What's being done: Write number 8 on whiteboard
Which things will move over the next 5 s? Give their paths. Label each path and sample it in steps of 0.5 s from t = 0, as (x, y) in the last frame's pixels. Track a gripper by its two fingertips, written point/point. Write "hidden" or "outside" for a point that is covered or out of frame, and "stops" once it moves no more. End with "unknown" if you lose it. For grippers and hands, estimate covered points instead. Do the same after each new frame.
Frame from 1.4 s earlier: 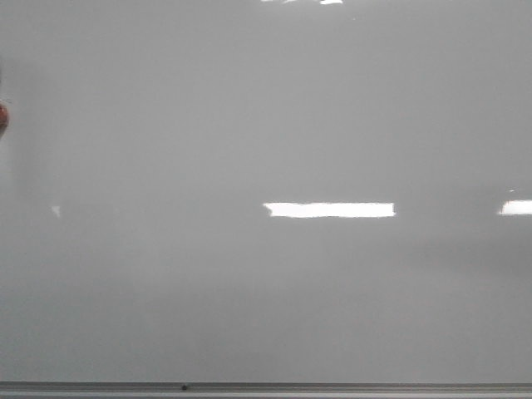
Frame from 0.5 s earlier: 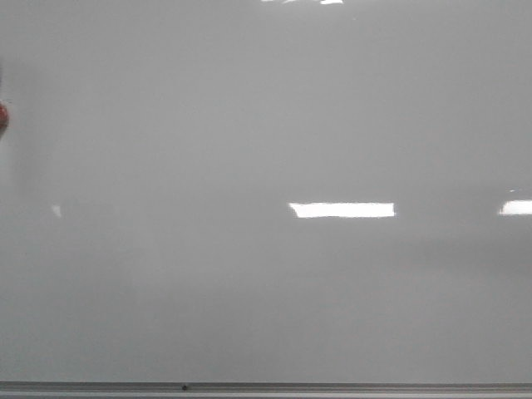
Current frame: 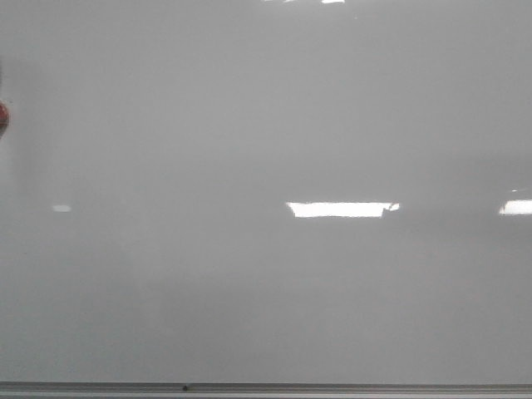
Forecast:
black marker with red magnet: (2, 116) (2, 116) (2, 116) (2, 116) hidden hidden hidden (1, 120) (2, 68) (3, 15) (149, 63)
left gripper: outside outside outside outside outside (9, 141)/(0, 137) (6, 144)/(0, 139) (0, 148)/(0, 143) outside outside (121, 125)/(116, 110)

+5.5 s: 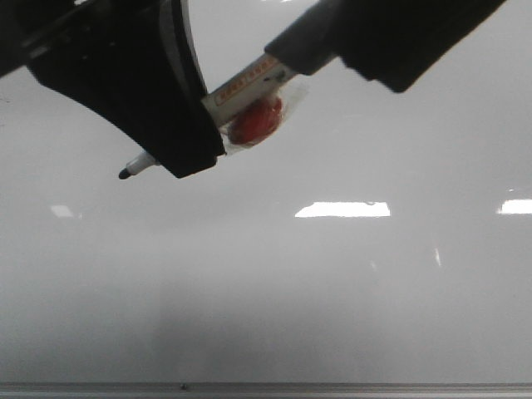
black marker with red magnet: (248, 88) (250, 90) (275, 81) (398, 31) (425, 26) (393, 47) (399, 131) (366, 135) (366, 73) (343, 87) (328, 99)
left gripper: (201, 166)/(191, 148) (204, 169)/(194, 150) (206, 170)/(195, 151) outside outside outside outside outside outside (170, 113)/(125, 103) (201, 133)/(162, 122)
right gripper: (353, 60)/(324, 37) (324, 61)/(306, 41) (327, 55)/(317, 38) (459, 20)/(451, 11) (472, 22)/(465, 10) (420, 46)/(413, 31) (427, 128)/(422, 114) (394, 131)/(389, 118) (395, 68)/(389, 53) (403, 62)/(384, 42) (404, 64)/(378, 41)

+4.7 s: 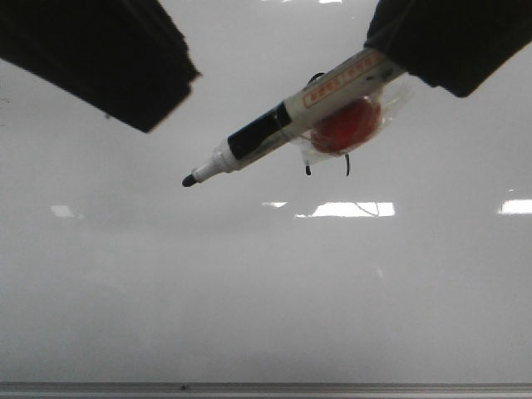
black marker with red magnet: (331, 100) (326, 98) (281, 79) hidden hidden (6, 101) stops
left gripper: (170, 113)/(125, 103) (225, 148)/(190, 136) (233, 153)/(209, 141) outside outside (14, 152)/(0, 147) outside outside outside outside outside
right gripper: (407, 65)/(381, 42) (402, 63)/(376, 40) (435, 48)/(412, 26) outside outside outside outside outside outside outside outside

